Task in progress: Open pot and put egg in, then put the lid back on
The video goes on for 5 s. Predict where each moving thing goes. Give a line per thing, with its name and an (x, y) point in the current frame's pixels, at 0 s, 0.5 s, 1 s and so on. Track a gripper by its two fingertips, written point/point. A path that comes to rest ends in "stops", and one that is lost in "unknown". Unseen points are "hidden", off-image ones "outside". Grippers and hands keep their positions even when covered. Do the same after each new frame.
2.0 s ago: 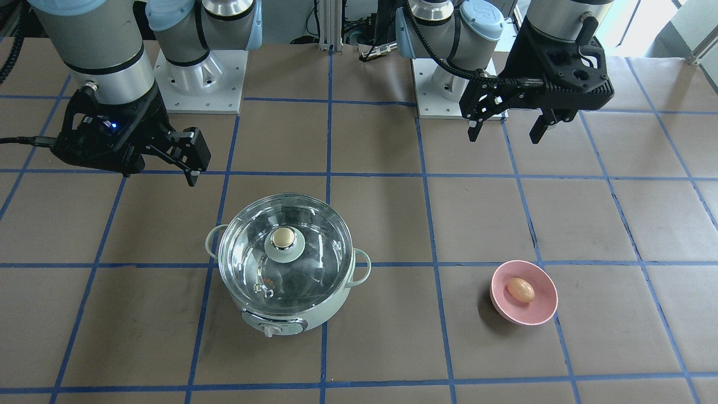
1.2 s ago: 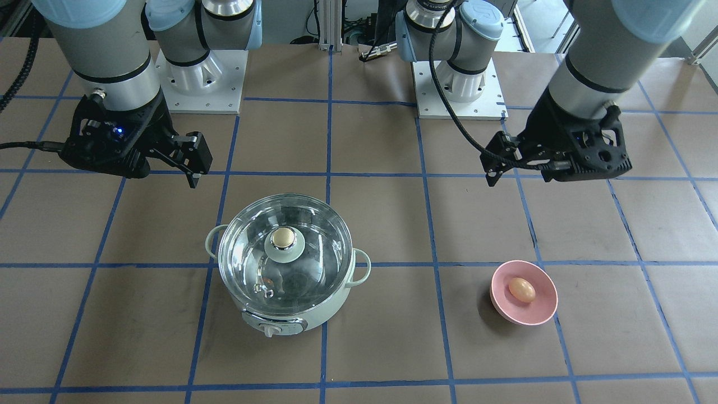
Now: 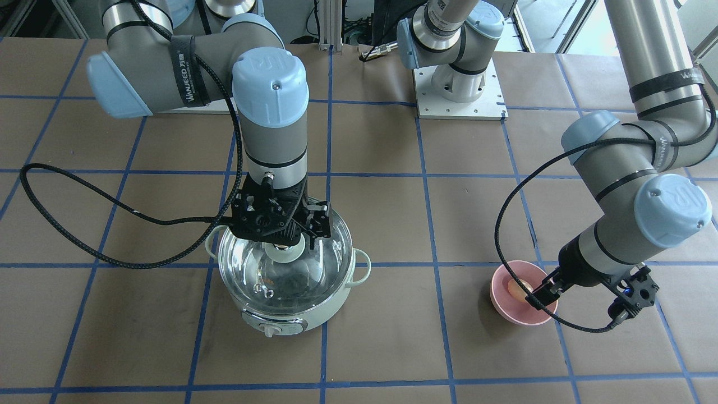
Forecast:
glass pot lid with knob: (285, 254) (285, 254) (285, 254) (283, 255) (280, 256) (209, 248) (138, 239) (85, 234) (87, 238) stops
brown egg: (521, 290) (521, 290) (521, 290) (521, 290) (521, 290) (523, 287) (527, 284) (521, 276) (485, 252) (450, 229) hidden
robot's left gripper: (559, 273)/(531, 301) (542, 271)/(519, 301) (534, 273)/(511, 303) (528, 276)/(506, 304) (526, 280)/(505, 306) (521, 285)/(507, 303) (522, 287)/(511, 302) (541, 268)/(527, 282) (538, 237)/(520, 250) (455, 220)/(433, 230) (404, 217)/(379, 220)
robot's right gripper: (315, 243)/(265, 237) (317, 246)/(268, 240) (314, 245)/(268, 239) (305, 247)/(279, 244) (295, 245)/(267, 243) (215, 230)/(183, 231) (126, 226)/(91, 228) (100, 223)/(63, 227) (101, 226)/(64, 230) (104, 231)/(68, 235) (106, 233)/(70, 237)

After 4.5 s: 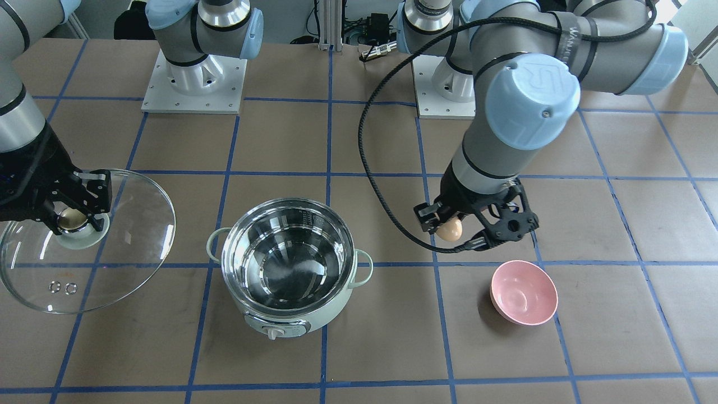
brown egg: (450, 229) hidden hidden hidden hidden hidden (296, 277) hidden hidden hidden hidden
robot's left gripper: (455, 220)/(433, 230) (404, 217)/(379, 220) (371, 232)/(346, 233) (333, 247)/(309, 245) (313, 252)/(289, 249) (305, 251)/(282, 248) (305, 253)/(283, 250) (306, 256)/(284, 253) (304, 258)/(283, 256) (303, 257)/(281, 255) (309, 254)/(270, 249)
robot's right gripper: (104, 231)/(68, 235) (106, 233)/(70, 237) (108, 234)/(74, 239) (108, 236)/(73, 240) (105, 238)/(70, 243) (107, 238)/(72, 243) (113, 236)/(78, 243) (113, 237)/(79, 245) (111, 238)/(76, 246) (119, 236)/(86, 245) (120, 234)/(86, 243)

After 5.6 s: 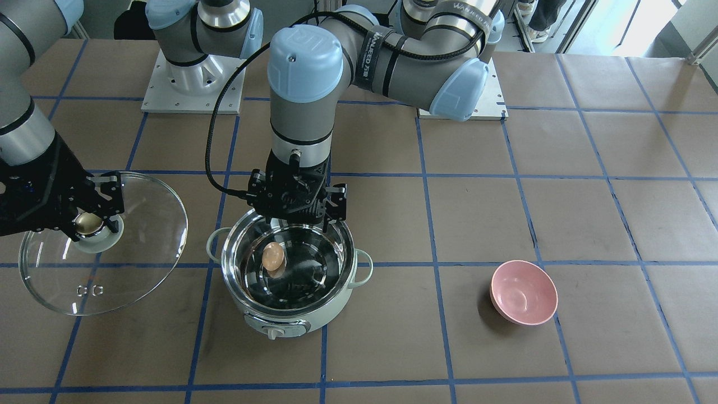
glass pot lid with knob: (103, 244) (156, 240) (209, 236) (248, 237) (274, 241) (292, 245) (291, 249) (290, 252) stops
robot's left gripper: (325, 230)/(274, 222) (443, 230)/(386, 232) (577, 188)/(521, 197) (601, 159)/(545, 172) (530, 153)/(472, 158) (516, 137)/(460, 138) (524, 136)/(469, 137) (527, 135)/(472, 137) stops
robot's right gripper: (120, 233)/(86, 241) (136, 231)/(103, 236) (216, 224)/(185, 227) (278, 220)/(249, 222) (305, 225)/(278, 227) (312, 234)/(286, 235) (311, 240)/(285, 242) (307, 242)/(281, 245) stops

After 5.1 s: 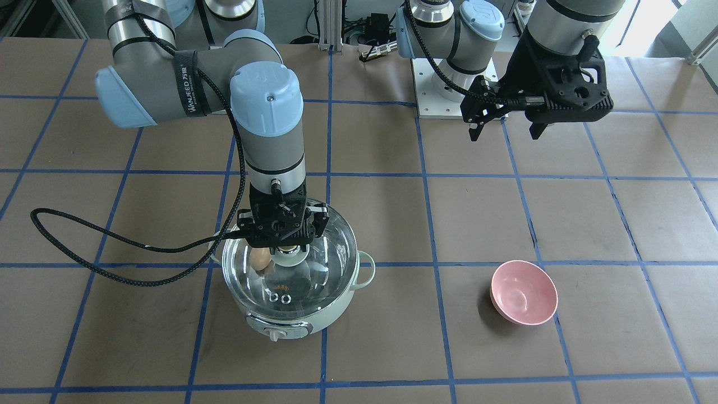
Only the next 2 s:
robot's right gripper: (308, 247)/(280, 250) (313, 237)/(262, 241) (251, 206)/(194, 206) (198, 171)/(137, 170) (198, 164)/(138, 164)

